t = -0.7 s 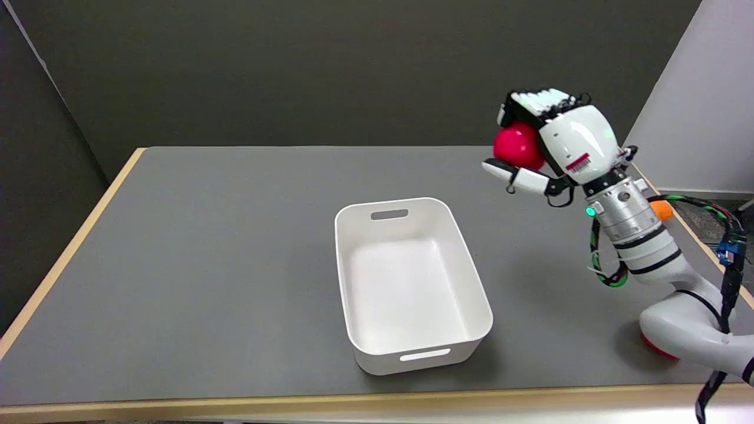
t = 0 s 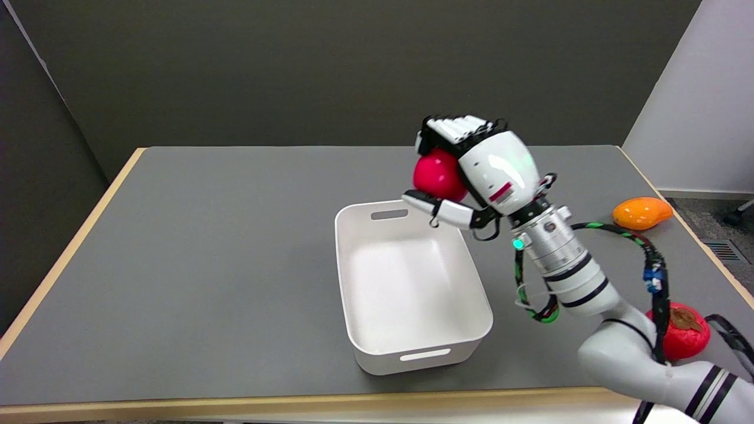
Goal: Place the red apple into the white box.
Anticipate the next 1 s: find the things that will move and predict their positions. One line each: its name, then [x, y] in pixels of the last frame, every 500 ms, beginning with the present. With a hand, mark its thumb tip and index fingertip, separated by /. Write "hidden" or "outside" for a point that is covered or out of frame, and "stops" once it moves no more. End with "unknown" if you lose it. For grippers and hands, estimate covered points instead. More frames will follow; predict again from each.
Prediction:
red apple: [439, 175] [424, 207] [418, 230]
white robot hand: [404, 196]/[419, 151] [391, 224]/[404, 184] [392, 235]/[398, 179]

